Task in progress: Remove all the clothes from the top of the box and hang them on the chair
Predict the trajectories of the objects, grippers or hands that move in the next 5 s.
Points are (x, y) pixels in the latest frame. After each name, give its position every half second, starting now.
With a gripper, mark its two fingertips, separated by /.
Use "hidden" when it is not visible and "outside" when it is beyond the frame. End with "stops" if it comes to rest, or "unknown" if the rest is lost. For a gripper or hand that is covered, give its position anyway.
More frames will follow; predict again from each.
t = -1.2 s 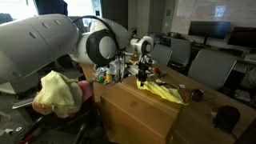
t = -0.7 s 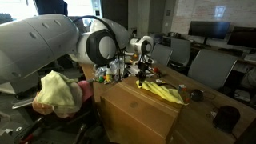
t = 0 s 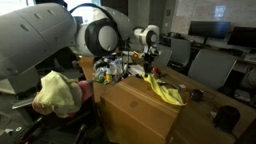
yellow cloth: (164, 91) (162, 88) (152, 80) (139, 73) (126, 74) (109, 78) (93, 72) (80, 60) (74, 63) (68, 69) (62, 71)
gripper: (146, 78)/(146, 77) (148, 71)/(147, 70) (142, 61)/(141, 60) (132, 55)/(131, 54) (120, 55)/(119, 55) (103, 61)/(101, 60) (84, 58)/(82, 58) (70, 42)/(68, 42) (66, 44)/(64, 44) (59, 51)/(56, 51) (50, 48)/(47, 49)

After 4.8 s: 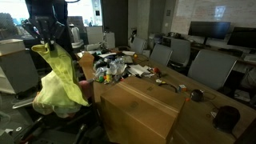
yellow cloth: (62, 72) (62, 69) (61, 67) (61, 66) (59, 71) (57, 74) (57, 76) (58, 77) stops
gripper: (53, 50)/(51, 50) (47, 45)/(44, 45) (47, 41)/(45, 42) (51, 42)/(49, 43) (51, 53)/(49, 53) (47, 60)/(45, 61) (46, 65)/(44, 65) (49, 67)/(47, 67) (52, 67)/(50, 67) (54, 67)/(47, 67) (60, 65)/(43, 63)

